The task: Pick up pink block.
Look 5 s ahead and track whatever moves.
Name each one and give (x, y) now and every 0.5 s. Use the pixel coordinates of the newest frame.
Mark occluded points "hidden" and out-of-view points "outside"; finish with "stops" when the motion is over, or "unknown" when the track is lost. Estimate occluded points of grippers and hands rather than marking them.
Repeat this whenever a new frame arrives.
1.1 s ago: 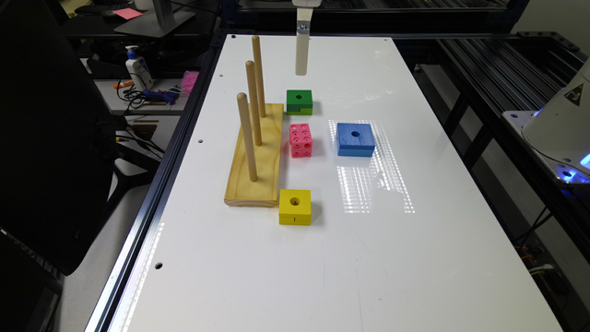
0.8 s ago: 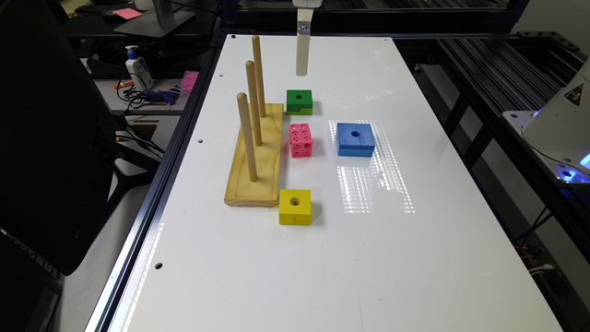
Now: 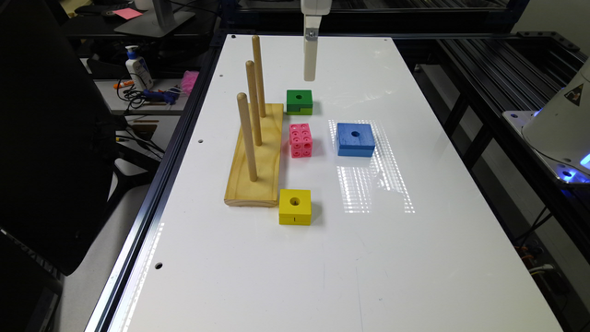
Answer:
gripper: (309, 61) (316, 63) (317, 70) (315, 96) (313, 118) (299, 115) (296, 113) (298, 124) (298, 137) (298, 142) (298, 142)

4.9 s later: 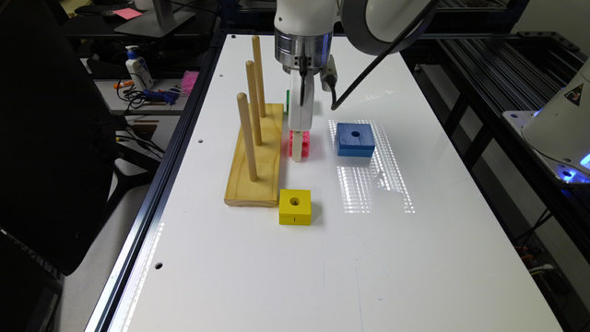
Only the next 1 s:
pink studded block: (299, 140) (298, 130) (300, 107)
gripper: (298, 142) (296, 134) (298, 111)

